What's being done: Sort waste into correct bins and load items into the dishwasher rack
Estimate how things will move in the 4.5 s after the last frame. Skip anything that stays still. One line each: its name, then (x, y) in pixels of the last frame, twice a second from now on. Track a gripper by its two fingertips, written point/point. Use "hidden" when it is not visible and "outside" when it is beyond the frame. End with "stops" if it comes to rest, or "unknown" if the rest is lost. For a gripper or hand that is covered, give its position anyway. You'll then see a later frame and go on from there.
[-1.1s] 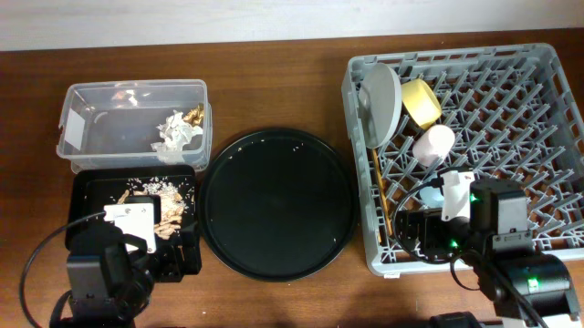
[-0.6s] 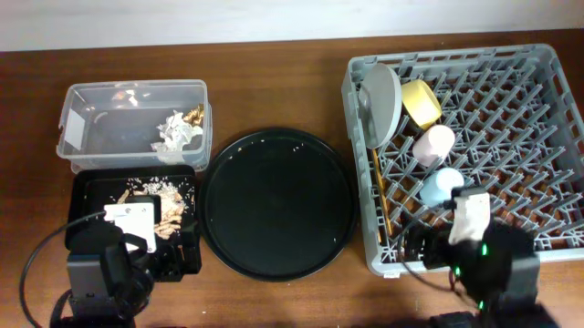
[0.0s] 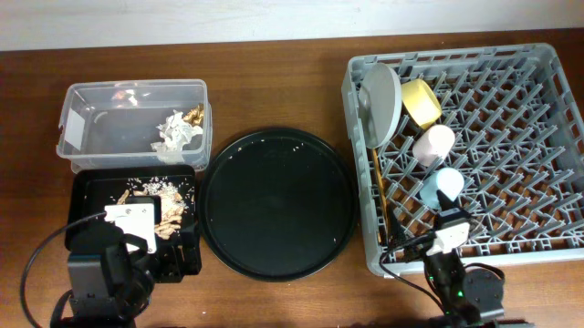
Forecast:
robot's left gripper: (145, 228)/(198, 226) (145, 228)/(198, 226) (145, 228)/(198, 226) (145, 228)/(198, 226) (142, 221)/(195, 220) (146, 202)/(197, 201) (148, 210)/(197, 207) stops

